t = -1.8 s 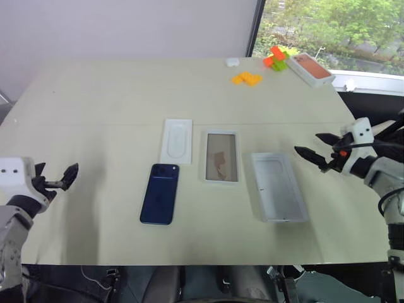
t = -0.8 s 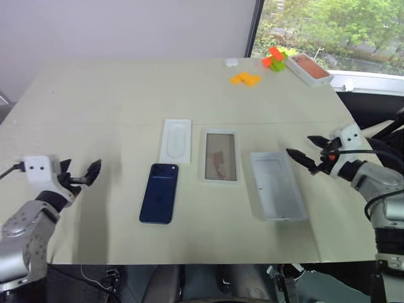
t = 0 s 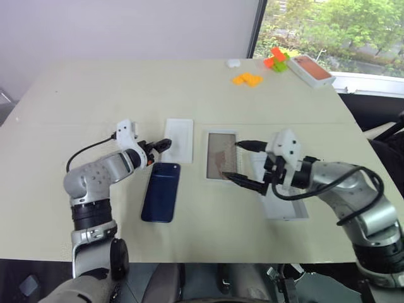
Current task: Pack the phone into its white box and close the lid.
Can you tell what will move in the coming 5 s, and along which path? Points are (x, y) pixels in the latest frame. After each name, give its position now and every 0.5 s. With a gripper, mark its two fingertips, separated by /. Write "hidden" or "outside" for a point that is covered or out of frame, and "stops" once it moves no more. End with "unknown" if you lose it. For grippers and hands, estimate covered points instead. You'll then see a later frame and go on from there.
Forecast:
white tray insert: (177, 141) (181, 140) (186, 138) (187, 132) (203, 136) (222, 148) (225, 148) (225, 155) stops
left gripper: (171, 141)/(159, 145) (185, 140)/(172, 143) (180, 144)/(174, 146) (178, 142)/(175, 143) (193, 145)/(190, 147) (211, 155)/(209, 156) (214, 155)/(211, 156) (216, 162)/(213, 162) (220, 158)/(213, 160) (198, 155)/(188, 156) (172, 153)/(161, 146)
right gripper: (222, 174)/(235, 143) (213, 178)/(226, 149) (213, 178)/(226, 149) (212, 181)/(225, 152) (228, 179)/(242, 151) (246, 181)/(259, 154) (242, 183)/(256, 155) (241, 184)/(254, 156) (239, 185)/(252, 157) (234, 176)/(246, 153) (225, 152)/(223, 148)

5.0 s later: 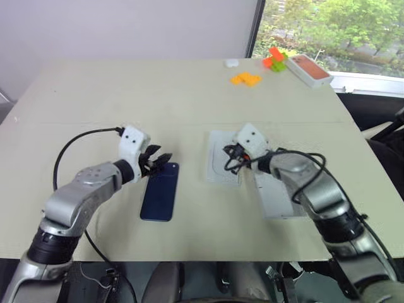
left gripper: (172, 153)/(161, 146) (165, 166)/(154, 157) (166, 166)/(155, 158) (167, 166)/(156, 157) (167, 165)/(157, 157) (168, 165)/(157, 157) (168, 165)/(158, 156) (169, 164)/(158, 155) (166, 162)/(155, 154) (141, 166)/(129, 160) (130, 180)/(113, 177)
right gripper: (225, 152)/(223, 148) (221, 157)/(220, 153) (212, 157)/(211, 153) (214, 158)/(213, 155) (223, 152)/(222, 149) (222, 155)/(221, 152) (215, 161)/(213, 157) (222, 154)/(221, 151) (229, 157)/(228, 153) (212, 167)/(213, 164) (195, 178)/(196, 176)

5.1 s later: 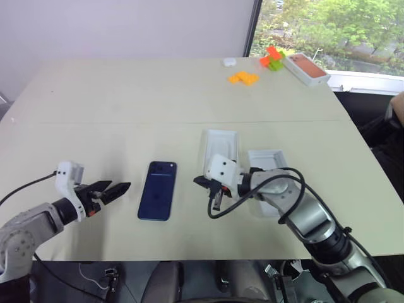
white tray insert: (222, 157) (222, 157) (222, 157) (222, 157) (222, 157) (222, 157) (222, 157) (223, 157) (223, 156) (222, 158) (213, 176)
white box base: (222, 157) (222, 157) (222, 157) (222, 157) (222, 157) (222, 157) (222, 157) (223, 157) (223, 157) (222, 159) (213, 176)
dark blue phone: (160, 193) (160, 193) (158, 192) (156, 194) (157, 193) (157, 192) (156, 187) (159, 182) (168, 182) (169, 184) (164, 180)
left gripper: (131, 183)/(112, 181) (143, 183)/(131, 184) (154, 187)/(141, 189) (161, 193)/(149, 195) (159, 195)/(152, 197) (156, 195)/(152, 197) (155, 191)/(151, 193) (157, 186)/(154, 188) (167, 188)/(162, 189) (169, 189)/(164, 190) (162, 185)/(158, 187)
right gripper: (193, 181)/(194, 179) (185, 187)/(186, 185) (175, 191)/(176, 189) (171, 191)/(172, 189) (172, 190)/(172, 187) (176, 184)/(177, 182) (197, 169)/(198, 166) (213, 176)/(213, 165) (221, 194)/(222, 178) (224, 190)/(225, 184) (219, 207)/(220, 204)

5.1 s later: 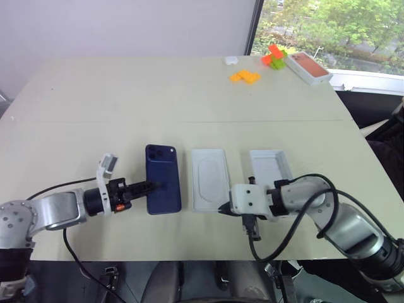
dark blue phone: (163, 179) (170, 170) (208, 175) (210, 180) stops
left gripper: (161, 184)/(157, 186) (169, 175)/(164, 177) (204, 181)/(200, 182) (207, 184)/(203, 186) (209, 184)/(204, 186) (209, 184)/(200, 186) (201, 183)/(192, 185) (180, 173)/(168, 173) (156, 163)/(141, 159) (160, 178)/(146, 170) (172, 193)/(159, 179)
right gripper: (218, 212)/(218, 208) (220, 221)/(218, 193) (225, 208)/(226, 182) (226, 208)/(227, 182) (228, 208)/(230, 181) (230, 207)/(231, 181) (229, 206)/(231, 180) (230, 197)/(233, 175) (239, 181)/(242, 169) (252, 177)/(256, 170) (258, 184)/(269, 167)

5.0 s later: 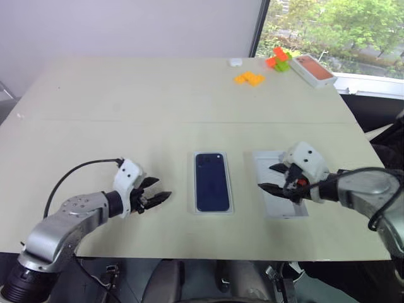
white box base: (213, 183) (215, 183) (217, 183) (222, 183) (226, 181) stops
dark blue phone: (212, 182) (214, 182) (216, 182) (221, 182) (225, 181) (228, 180) stops
white box lid with phone picture: (280, 185) (280, 185) (280, 185) (280, 185) (280, 185) (280, 185) (282, 183) (285, 180) (288, 176) (247, 156) (188, 148)
left gripper: (172, 193)/(159, 179) (184, 192)/(171, 177) (195, 191)/(184, 176) (203, 189)/(193, 173) (206, 181)/(194, 166) (208, 173)/(195, 160) (209, 173)/(196, 159) (206, 177)/(194, 162) (204, 180)/(192, 164) (183, 170)/(171, 156) (164, 161)/(151, 150)
right gripper: (258, 184)/(269, 167) (257, 182)/(269, 167) (257, 181)/(270, 166) (256, 180)/(270, 166) (255, 182)/(268, 168) (254, 183)/(268, 169) (256, 183)/(268, 170) (260, 183)/(267, 173) (264, 183)/(267, 176) (229, 153)/(232, 152) (178, 134)/(184, 137)

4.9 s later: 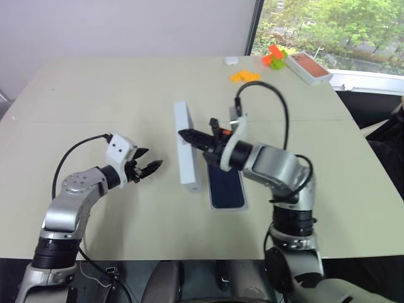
white box lid with phone picture: (188, 146) (190, 156) (192, 166) (193, 172) (196, 173) (214, 177) (216, 177) (218, 177) stops
left gripper: (163, 160)/(149, 150) (170, 164)/(157, 153) (177, 168)/(165, 156) (182, 174)/(172, 160) (189, 181)/(180, 165) (208, 177)/(197, 162) (191, 157)/(178, 145) (186, 173)/(180, 168) (195, 182)/(192, 177) (208, 183)/(205, 178) (190, 175)/(186, 171)
right gripper: (178, 132)/(184, 136) (180, 140)/(186, 144) (182, 148)/(188, 153) (182, 151)/(189, 160) (186, 144)/(199, 164) (228, 156)/(246, 155) (250, 165)/(269, 150) (254, 170)/(259, 165) (244, 177)/(246, 175) (238, 178)/(240, 175) (238, 176)/(240, 174)

